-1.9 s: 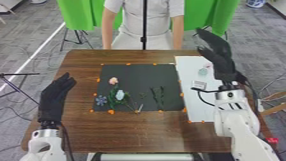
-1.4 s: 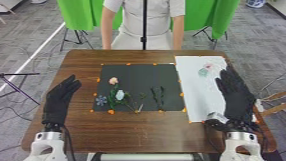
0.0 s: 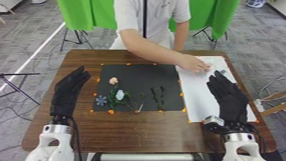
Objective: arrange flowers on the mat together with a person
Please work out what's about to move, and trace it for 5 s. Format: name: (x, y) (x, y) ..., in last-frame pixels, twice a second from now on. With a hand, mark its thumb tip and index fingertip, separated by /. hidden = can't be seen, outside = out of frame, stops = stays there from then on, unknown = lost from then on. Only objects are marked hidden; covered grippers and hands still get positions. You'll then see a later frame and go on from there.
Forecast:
pale teal flower: (203, 72) hidden hidden (132, 94) stops
left robot hand: (90, 76)/(87, 72) (96, 77)/(93, 72) (95, 77)/(93, 72) (91, 77)/(89, 73) (88, 77)/(85, 73) stops
right robot hand: (208, 83)/(211, 76) (205, 83)/(208, 75) (206, 80)/(209, 72) (209, 75)/(212, 66) (219, 61)/(223, 47) (217, 67)/(222, 57) (215, 72)/(221, 68) (220, 76)/(219, 72) (215, 76)/(215, 72) (210, 76)/(210, 72) (205, 75)/(205, 70)
human hand on the left: (197, 73)/(205, 73) (171, 78)/(177, 79) (131, 93)/(134, 98) (118, 55)/(119, 59) outside outside outside outside outside outside outside

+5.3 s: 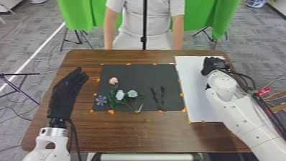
left robot hand: (88, 77)/(84, 72) (87, 78)/(84, 73) (87, 78)/(84, 73) (88, 78)/(85, 73) (88, 78)/(85, 73) (88, 78)/(85, 72) (88, 77)/(86, 72) (91, 78)/(89, 73) (95, 79)/(93, 75) (97, 71)/(95, 65) (99, 72)/(96, 67)
right robot hand: (202, 74)/(203, 69) (198, 72)/(197, 68) (166, 68)/(164, 65) (156, 83)/(153, 80) (158, 85)/(155, 83) (159, 86)/(155, 83) (168, 54)/(168, 48) (180, 63)/(182, 55) (193, 84)/(197, 75) (192, 73)/(195, 66) (197, 75)/(200, 67)

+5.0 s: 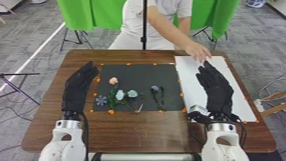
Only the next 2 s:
pink flower: hidden (196, 71) (169, 92) stops
human hand on the left: (203, 58)/(210, 58) (194, 71)/(198, 72) (171, 84)/(174, 87) (180, 68)/(184, 71) outside

